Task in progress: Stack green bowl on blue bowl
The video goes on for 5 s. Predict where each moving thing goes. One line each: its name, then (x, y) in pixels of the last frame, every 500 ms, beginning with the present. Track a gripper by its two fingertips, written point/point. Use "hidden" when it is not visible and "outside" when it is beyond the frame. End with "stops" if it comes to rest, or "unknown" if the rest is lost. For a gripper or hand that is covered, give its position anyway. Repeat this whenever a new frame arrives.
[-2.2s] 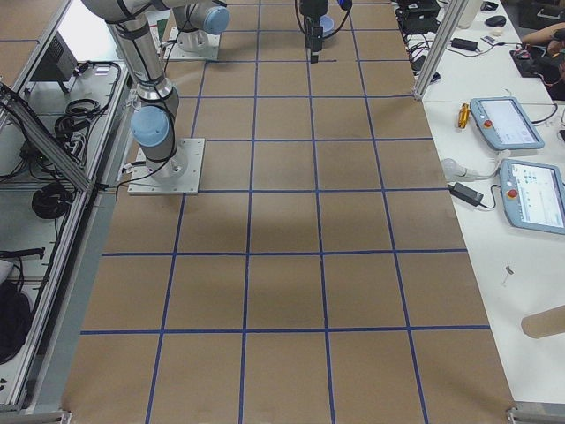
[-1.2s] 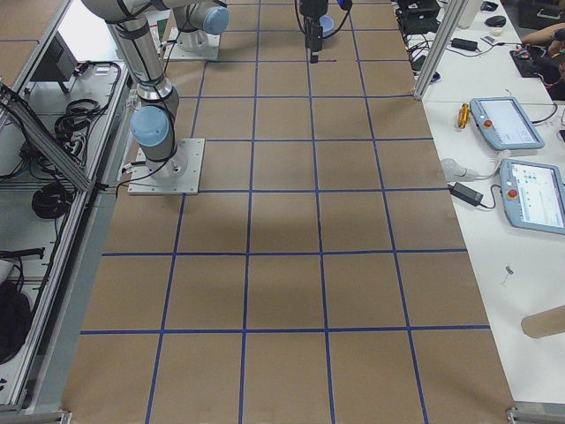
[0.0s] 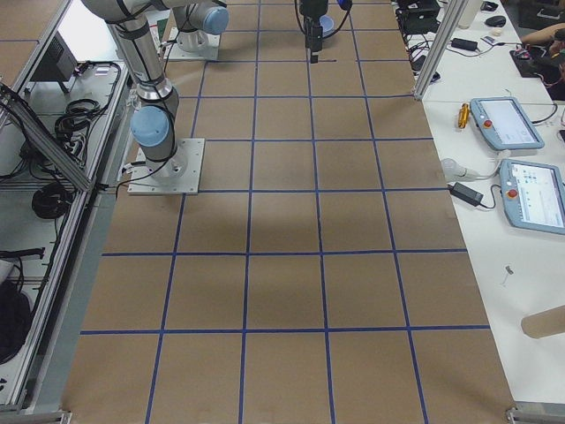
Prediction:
green bowl: hidden hidden hidden hidden hidden hidden hidden (327, 5) (326, 12) (325, 19) (325, 21)
robot's left gripper: outside outside outside outside outside outside (298, 2)/(296, 2) (299, 13)/(298, 13) (299, 16)/(298, 16) (299, 18)/(297, 18) (307, 12)/(293, 15)

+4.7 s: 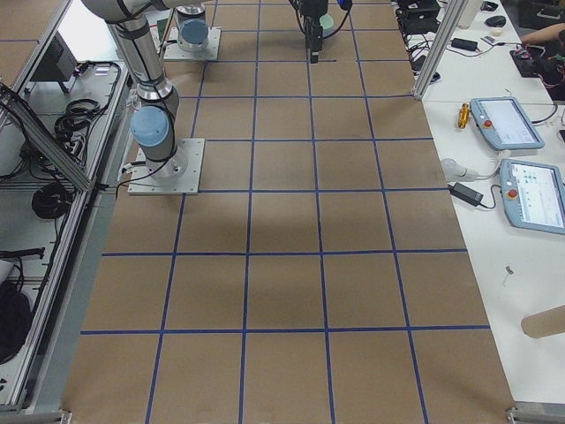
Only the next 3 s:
robot's left gripper: (300, 18)/(297, 18) (309, 7)/(293, 11) outside outside outside outside outside

